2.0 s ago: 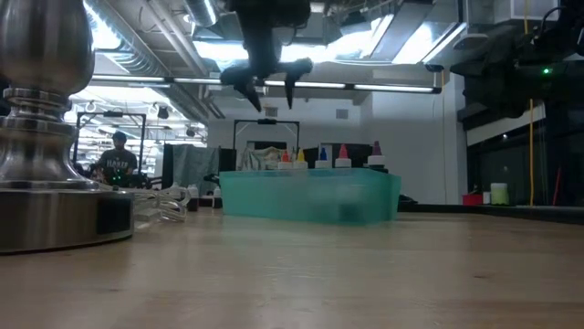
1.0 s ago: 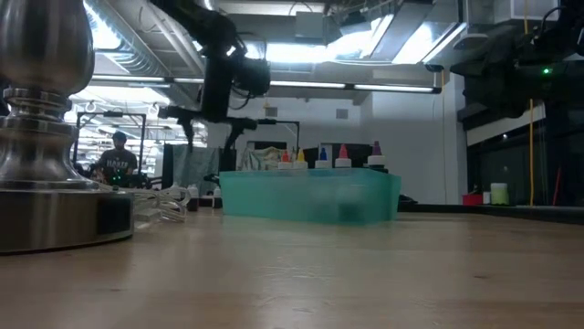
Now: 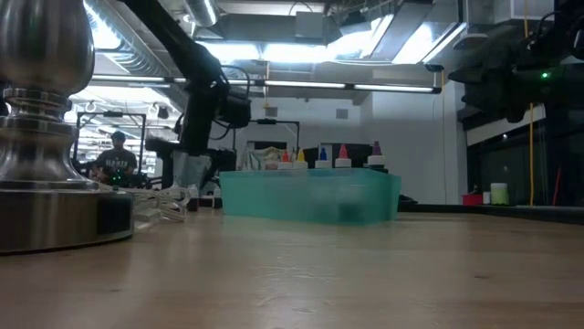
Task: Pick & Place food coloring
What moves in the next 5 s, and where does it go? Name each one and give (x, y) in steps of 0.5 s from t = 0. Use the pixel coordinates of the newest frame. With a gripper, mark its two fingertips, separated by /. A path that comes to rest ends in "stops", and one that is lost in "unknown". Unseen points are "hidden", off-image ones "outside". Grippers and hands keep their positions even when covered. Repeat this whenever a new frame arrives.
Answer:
small dark food coloring bottle: (191, 197) (191, 197) (191, 197) (191, 197) (193, 186) (213, 153) (256, 107) (290, 81) (311, 98) hidden hidden
robot's left gripper: (170, 185)/(199, 189) (173, 191)/(202, 193) (173, 191)/(195, 193) (181, 192)/(190, 193) (187, 191)/(193, 191) (198, 146)/(203, 146) (256, 101)/(259, 101) (289, 78)/(292, 76) (307, 97)/(309, 95) (320, 126)/(323, 125) (319, 166)/(322, 166)

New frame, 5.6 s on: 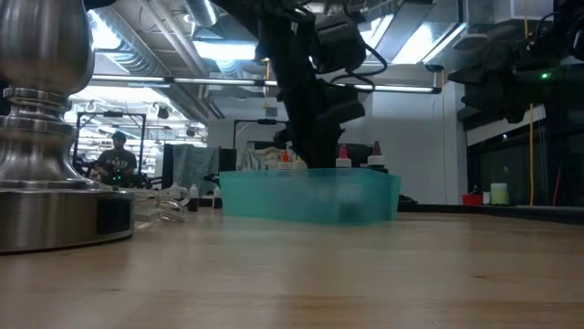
robot's left gripper: (326, 182)/(329, 182) (330, 189)/(333, 189) (327, 189)/(336, 189) (321, 172)/(332, 172) (316, 136)/(334, 132) (274, 135)/(291, 128) (236, 163)/(254, 158) (211, 174)/(229, 173) (211, 184)/(228, 184) (212, 196)/(229, 197) (215, 198)/(226, 198)

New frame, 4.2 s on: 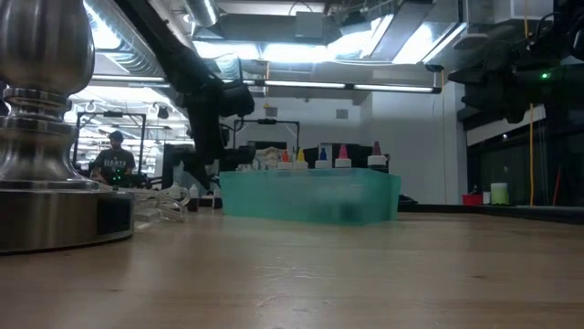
small dark food coloring bottle: (217, 197) (217, 197) (219, 197) (235, 170) (274, 115) (303, 92) (315, 114) (312, 151) hidden hidden hidden
robot's left gripper: (210, 189)/(227, 190) (211, 197)/(229, 198) (218, 197)/(223, 198) (236, 175)/(241, 175) (272, 113)/(276, 112) (307, 87)/(311, 86) (318, 110)/(322, 109) (312, 153)/(316, 153) (304, 172)/(308, 172) (303, 194)/(307, 195) (301, 195)/(309, 196)

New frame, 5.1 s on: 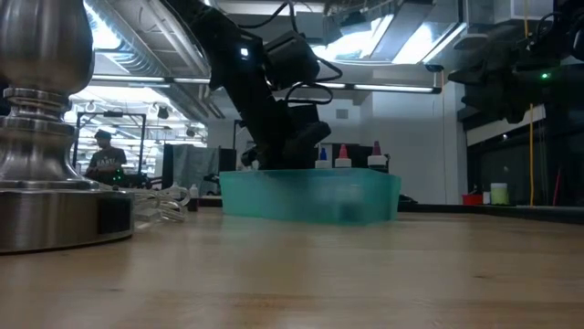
robot's left gripper: (301, 195)/(310, 196) (297, 177)/(307, 177) (297, 120)/(314, 116) (271, 125)/(289, 117) (242, 153)/(261, 152) (243, 170)/(262, 173) (236, 186)/(256, 190) (234, 188)/(254, 190) (234, 196)/(255, 199) (243, 198)/(250, 198) (244, 197)/(250, 198)

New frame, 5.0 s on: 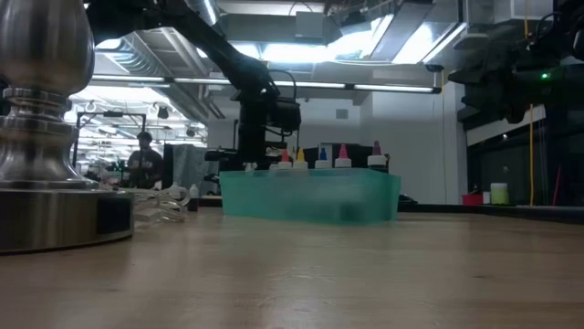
small dark food coloring bottle: hidden (275, 162) (299, 146) (324, 130) (336, 132) (328, 162) hidden hidden hidden hidden hidden
robot's left gripper: (244, 197)/(250, 198) (272, 162)/(278, 162) (322, 115)/(327, 113) (326, 106)/(330, 104) (321, 139)/(325, 138) (323, 159)/(327, 159) (320, 184)/(323, 184) (319, 200)/(323, 201) (313, 203)/(320, 204) (311, 176)/(320, 175) (305, 147)/(327, 136)

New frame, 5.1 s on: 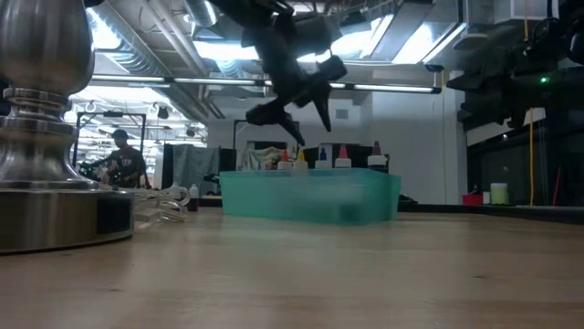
small dark food coloring bottle: (193, 198) (193, 198) (193, 198) (193, 198) (195, 198) (198, 197) (201, 196) (228, 162) (256, 127) (276, 116) (281, 147)
robot's left gripper: (303, 146)/(327, 134) (280, 151)/(302, 142) (223, 154)/(245, 149) (188, 176)/(210, 176) (186, 199)/(209, 199) (181, 200)/(198, 201) (198, 197)/(205, 197) (223, 170)/(230, 170) (258, 122)/(264, 122) (275, 120)/(280, 119) (282, 161)/(287, 161)

